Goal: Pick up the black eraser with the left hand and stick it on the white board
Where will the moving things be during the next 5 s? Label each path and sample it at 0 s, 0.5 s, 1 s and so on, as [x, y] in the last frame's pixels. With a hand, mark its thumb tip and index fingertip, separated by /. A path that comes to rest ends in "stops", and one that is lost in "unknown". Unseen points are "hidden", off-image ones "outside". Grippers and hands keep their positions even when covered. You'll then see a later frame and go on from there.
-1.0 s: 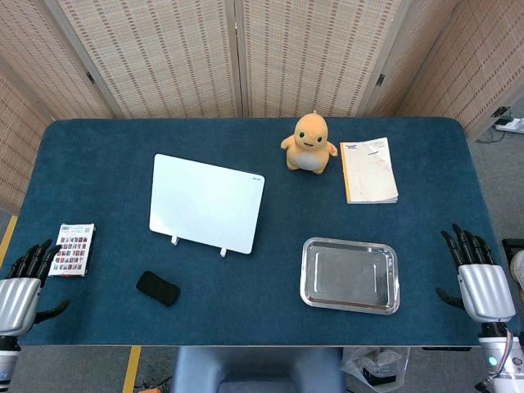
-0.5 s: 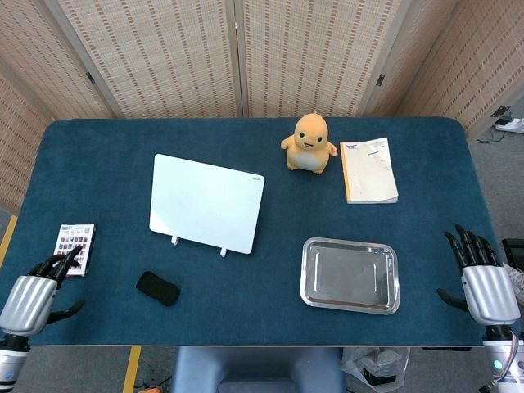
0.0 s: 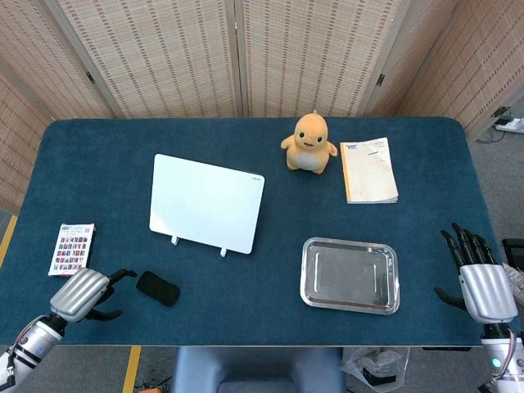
black eraser: [158, 288] [158, 288] [158, 288] [158, 288] [158, 290] [156, 288] [153, 255] [163, 217] [181, 199] [189, 199] [194, 198]
left robot hand: [122, 312]/[136, 274] [144, 308]/[161, 274] [149, 303]/[166, 274] [151, 305]/[167, 276] [153, 303]/[167, 277] [152, 300]/[164, 276] [153, 268]/[157, 243] [165, 231]/[165, 205] [183, 212]/[182, 186] [192, 211]/[192, 185] [197, 211]/[196, 185]
right robot hand: [435, 288]/[442, 231] [433, 291]/[438, 234] [432, 291]/[436, 234] [432, 291]/[436, 233] [432, 290]/[436, 233] [432, 290]/[435, 233] [434, 290]/[440, 232] [441, 289]/[451, 230] [447, 288]/[459, 228] stops

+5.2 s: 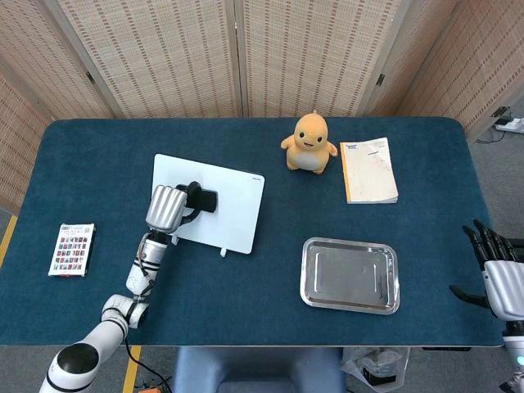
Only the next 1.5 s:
left robot hand: [199, 210]/[198, 184] [201, 210]/[205, 179] [191, 230]/[197, 190] [122, 286]/[120, 235]

